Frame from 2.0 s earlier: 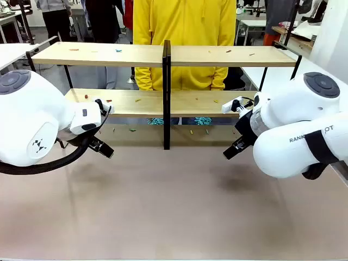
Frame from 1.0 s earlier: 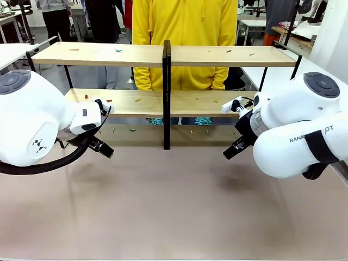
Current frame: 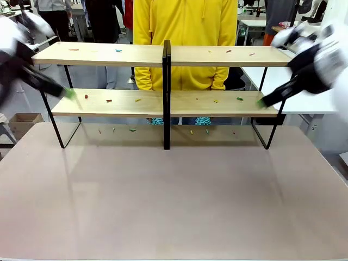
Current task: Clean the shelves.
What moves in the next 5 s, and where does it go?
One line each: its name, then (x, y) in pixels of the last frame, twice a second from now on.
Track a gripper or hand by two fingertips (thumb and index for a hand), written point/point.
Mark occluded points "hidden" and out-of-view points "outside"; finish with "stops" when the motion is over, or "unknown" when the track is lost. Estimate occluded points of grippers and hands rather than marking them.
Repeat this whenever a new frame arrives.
turquoise chenille duster: (203, 113) (203, 113) (202, 111) (204, 82) (188, 36) (193, 9) (201, 3) (202, 1) (204, 1) (213, 3) (214, 8)
hand on the right: (209, 114)/(212, 119) (209, 114)/(212, 119) (212, 106)/(213, 113) (209, 72)/(209, 87) (203, 32)/(189, 41) (197, 4)/(186, 7) (203, 0)/(196, 1) (212, 0)/(205, 0) (208, 1)/(202, 3) (220, 5)/(212, 8) outside
robot's left gripper: (71, 107)/(55, 94) (47, 71)/(23, 66) (69, 90)/(41, 87) (64, 68)/(35, 67) (64, 56)/(35, 56) (70, 65)/(42, 64) (70, 66)/(42, 65) (71, 66)/(43, 66) stops
robot's right gripper: (277, 101)/(254, 111) (295, 74)/(261, 83) (286, 88)/(251, 96) (288, 90)/(254, 96) (285, 91)/(251, 97) (285, 89)/(251, 95) (283, 81)/(249, 86) (275, 67)/(240, 73) (272, 64)/(236, 70) stops

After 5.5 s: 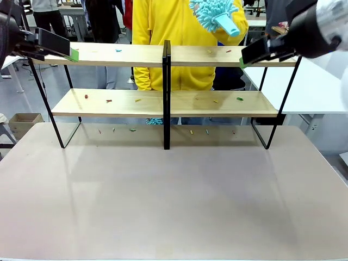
turquoise chenille duster: (216, 12) (217, 11) (218, 9) (219, 8) (221, 9) (222, 8) (223, 8) (286, 12) hidden hidden hidden
turquoise chenille duster: (155, 114) (155, 114) (155, 114) (155, 114) (155, 114) (157, 114) (160, 114) (161, 114) (172, 114) hidden hidden
hand on the right: outside (208, 4)/(197, 7) (209, 3)/(198, 7) (211, 3)/(200, 7) (212, 4)/(202, 9) (214, 14)/(206, 19) (216, 38)/(212, 45) (219, 99)/(221, 105) (215, 120)/(218, 124) outside outside
robot's right gripper: (270, 66)/(236, 67) (275, 47)/(251, 30) (259, 45)/(243, 16) (232, 43)/(218, 16) (225, 34)/(221, 27) (225, 33)/(222, 28) (226, 33)/(224, 30) (298, 31)/(297, 27) outside outside outside

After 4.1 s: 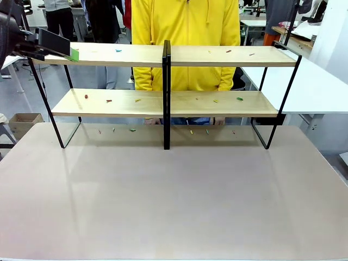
turquoise chenille duster: hidden hidden hidden hidden (340, 3) (275, 4) (240, 21) (225, 42) (258, 45) (296, 34) (277, 15)
turquoise chenille duster: (174, 114) hidden hidden (196, 106) (157, 78) (147, 92) (137, 108) (114, 109) (97, 113) (85, 116) (80, 113)
yellow scrap: (209, 52) (209, 52) (209, 52) (209, 52) (209, 52) (209, 52) (209, 52) hidden hidden hidden (277, 51)
red scrap: (228, 51) (228, 51) (228, 51) (228, 51) (228, 51) (228, 51) (228, 51) hidden hidden hidden (262, 131)
thin pink scrap: (252, 54) (252, 54) (252, 54) (252, 54) (252, 54) (252, 54) (252, 54) hidden hidden hidden (281, 152)
green scrap: (132, 130) (132, 130) (132, 130) (132, 130) (132, 130) (132, 130) (132, 130) hidden hidden hidden (40, 137)
hand on the left: (159, 122)/(153, 126) outside outside (189, 88)/(185, 92) (158, 51)/(153, 56) (148, 68)/(142, 72) (141, 85)/(135, 86) (125, 86)/(119, 86) (114, 89)/(107, 89) (110, 90)/(102, 91) (112, 91)/(103, 91)
hand on the right: (214, 121)/(217, 126) outside outside (196, 91)/(192, 98) (217, 115)/(219, 120) outside outside outside outside outside outside
robot's right gripper: outside outside outside outside outside (274, 31)/(271, 28) (239, 48)/(236, 46) (231, 72)/(227, 71) (269, 70)/(265, 69) (316, 53)/(311, 52) (277, 47)/(274, 44)

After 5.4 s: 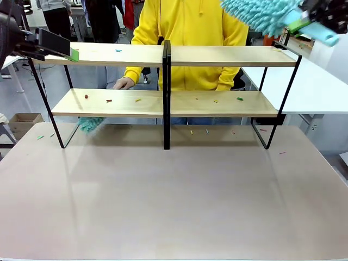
turquoise chenille duster: (276, 15) hidden hidden hidden (291, 30) (307, 41) (306, 30) (306, 22) hidden hidden hidden
turquoise chenille duster: (101, 108) (121, 110) (141, 111) (148, 113) (145, 114) hidden hidden hidden (179, 93) (182, 104) (186, 110)
hand on the left: (122, 90)/(113, 90) (135, 95)/(128, 98) (148, 101)/(142, 106) (153, 107)/(148, 113) (146, 115)/(140, 120) (144, 122)/(137, 125) (146, 104)/(140, 108) (151, 88)/(145, 94) (165, 84)/(160, 89) (176, 86)/(170, 88) (184, 87)/(178, 90)
robot's right gripper: (284, 43)/(282, 40) outside outside outside (319, 52)/(315, 51) (336, 60)/(332, 60) (337, 47)/(332, 48) (328, 42)/(324, 42) outside outside outside

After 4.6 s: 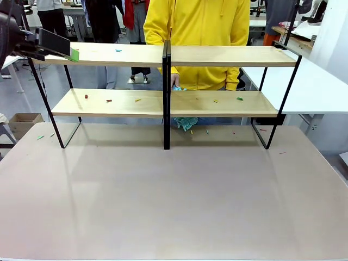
turquoise chenille duster: hidden hidden (298, 17) (293, 24) (291, 32) (289, 42) (293, 42) (302, 35) (288, 41) (290, 38) (282, 39)
turquoise chenille duster: (183, 107) (187, 111) (202, 114) (232, 115) (245, 116) (247, 114) (236, 112) (216, 111) (193, 116) (236, 115) (244, 111)
yellow scrap: (191, 132) hidden hidden hidden hidden hidden hidden (275, 136) stops
small red scrap: (234, 132) (234, 132) (234, 132) hidden hidden hidden hidden (262, 133) (262, 133) (262, 133) hidden
hand on the left: (178, 86)/(172, 88) (185, 87)/(179, 90) (198, 88)/(193, 92) (221, 89)/(217, 93) (233, 88)/(228, 92) (234, 83)/(231, 90) (225, 81)/(221, 89) (208, 82)/(203, 89) (190, 89)/(184, 92) (221, 89)/(216, 94) (222, 86)/(217, 90)
robot's right gripper: outside outside (324, 44)/(320, 44) (317, 49)/(313, 49) (306, 52)/(301, 53) (301, 66)/(297, 67) (304, 68)/(300, 69) (309, 61)/(304, 62) (299, 63)/(294, 63) (300, 60)/(296, 59) (290, 58)/(285, 58)

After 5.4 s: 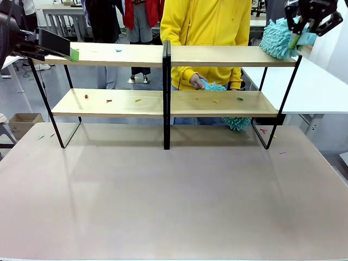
turquoise chenille duster: (285, 39) (282, 39) (278, 29) (324, 5) hidden hidden hidden hidden hidden hidden (296, 105)
turquoise chenille duster: (226, 105) (198, 100) (160, 111) (158, 114) (156, 112) (181, 72) (182, 71) (187, 79) (206, 81) (225, 82) (237, 83)
hand on the left: (207, 81)/(204, 89) (184, 80)/(182, 88) (156, 100)/(152, 105) (155, 115)/(152, 119) (147, 102)/(142, 107) (153, 56)/(148, 60) (174, 49)/(169, 54) (186, 54)/(181, 59) (205, 55)/(199, 59) (223, 56)/(217, 60) (234, 57)/(228, 61)
hand on the right: outside outside (222, 115)/(224, 119) (220, 121)/(223, 125) (219, 121)/(223, 125) (220, 116)/(217, 122) (226, 116)/(224, 121) (229, 116)/(227, 121) outside outside outside
robot's right gripper: (293, 58)/(288, 57) (287, 57)/(282, 56) (284, 47)/(280, 46) outside outside outside outside outside outside outside outside

